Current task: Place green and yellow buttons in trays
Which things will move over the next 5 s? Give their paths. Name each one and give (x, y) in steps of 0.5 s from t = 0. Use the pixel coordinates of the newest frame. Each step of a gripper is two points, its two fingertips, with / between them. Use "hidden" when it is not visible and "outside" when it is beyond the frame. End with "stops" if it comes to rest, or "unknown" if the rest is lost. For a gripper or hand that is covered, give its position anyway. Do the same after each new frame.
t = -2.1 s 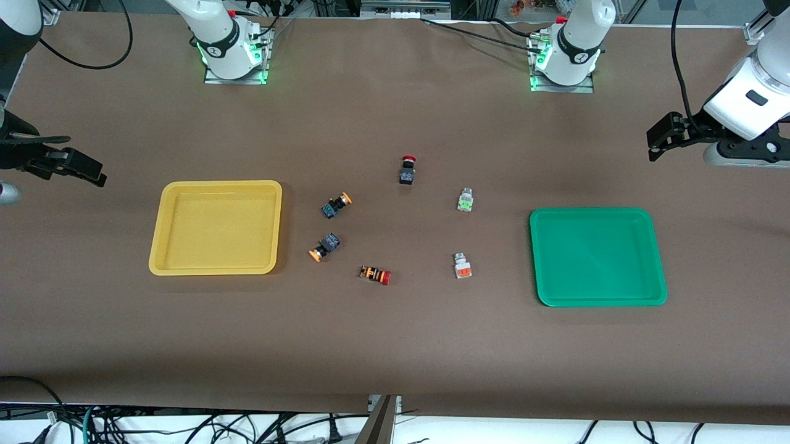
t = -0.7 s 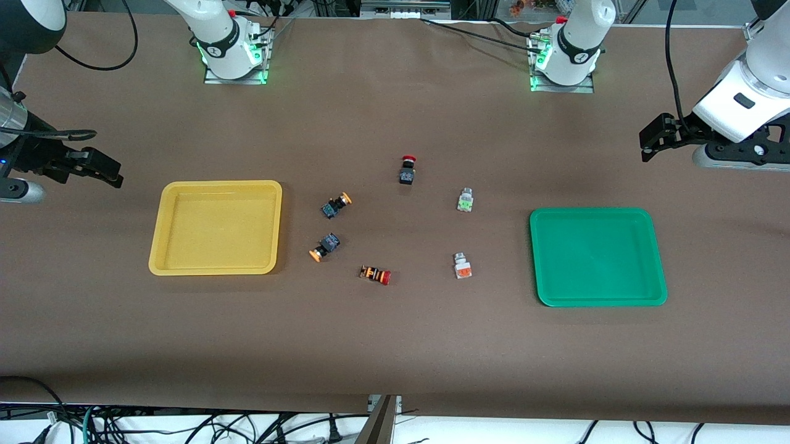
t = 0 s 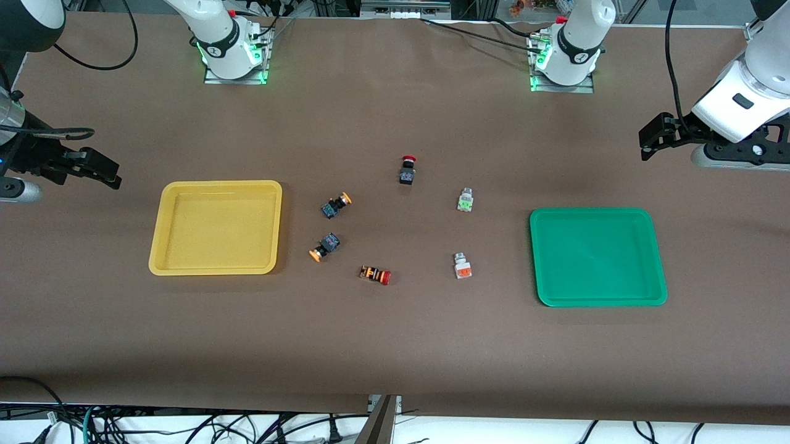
robot's left gripper: (645, 156)/(698, 159) (644, 155)/(698, 158) (631, 156)/(683, 161) (560, 178)/(603, 187) (500, 198)/(538, 201) (461, 190)/(494, 192) (449, 197)/(480, 199) (455, 201)/(472, 202) (479, 200)/(493, 201) (568, 230)/(585, 234) (572, 256)/(587, 262)
robot's right gripper: (67, 181)/(117, 185) (63, 178)/(114, 182) (68, 178)/(118, 181) (80, 173)/(130, 175) (85, 172)/(134, 176) (102, 195)/(150, 198) (142, 219)/(188, 221) (223, 240)/(263, 246) (284, 243)/(316, 258) (300, 249)/(325, 270) (314, 250)/(336, 271)

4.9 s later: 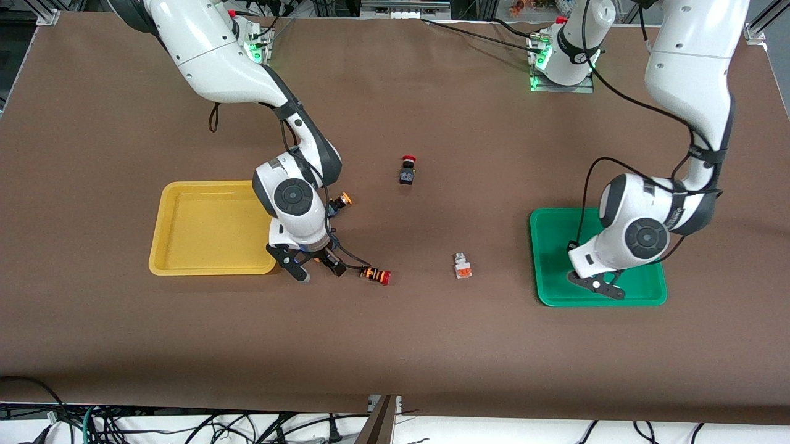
white button with orange label: (462, 265) (462, 265) (462, 265) hidden hidden hidden hidden hidden (612, 266) stops
yellow-capped black button: (325, 248) (325, 249) (326, 254) (268, 248) (218, 242) (194, 232) (179, 225) (186, 223) stops
robot's left gripper: (578, 257)/(592, 263) (547, 257)/(576, 270) (479, 261)/(514, 263) (446, 275)/(478, 271) (452, 270)/(466, 268) (511, 257)/(526, 257) (604, 261)/(619, 267) (601, 264)/(620, 274) (600, 248)/(638, 263) (634, 213)/(684, 223) (654, 163)/(706, 165)
robot's right gripper: (314, 250)/(336, 271) (318, 249)/(337, 266) (327, 257)/(336, 264) (281, 264)/(292, 268) (213, 255)/(226, 257) (167, 242)/(179, 242) (177, 234)/(188, 235) (172, 231)/(195, 233) (206, 219)/(238, 230) (297, 206)/(322, 225) (322, 203)/(339, 228)

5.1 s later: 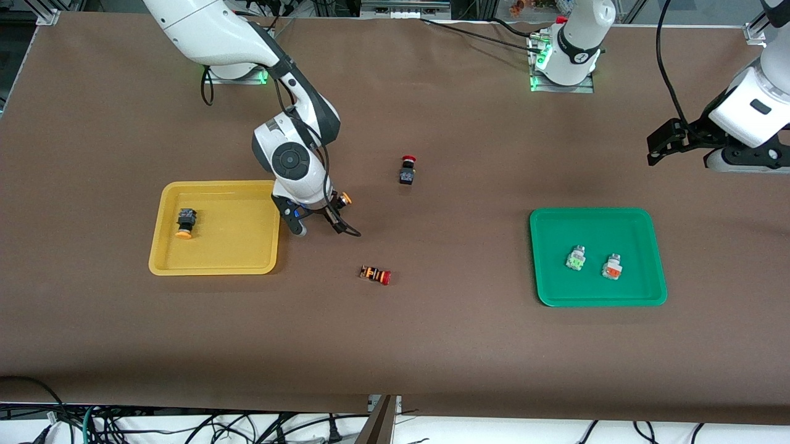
yellow-capped black button: (336, 205) (336, 205) (336, 205) (333, 212) (277, 221) (242, 227) (225, 231) stops
robot's right gripper: (324, 201)/(340, 226) (323, 194)/(337, 220) (333, 195)/(345, 218) (337, 208)/(343, 216) (283, 213)/(292, 220) (223, 222)/(235, 226) (222, 227)/(233, 230) (213, 230)/(237, 234) (161, 238)/(196, 243) (108, 218)/(150, 223) (74, 202)/(120, 208)

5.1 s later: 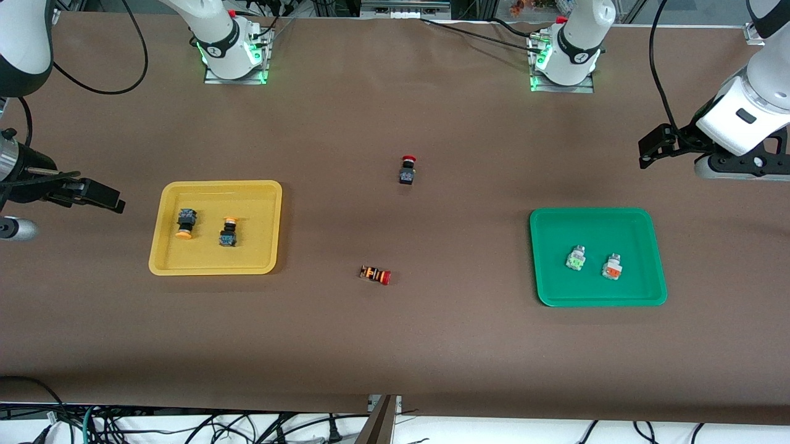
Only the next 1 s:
robot's right gripper: (75, 202)/(121, 208) (53, 180)/(101, 185) (55, 174)/(103, 179)

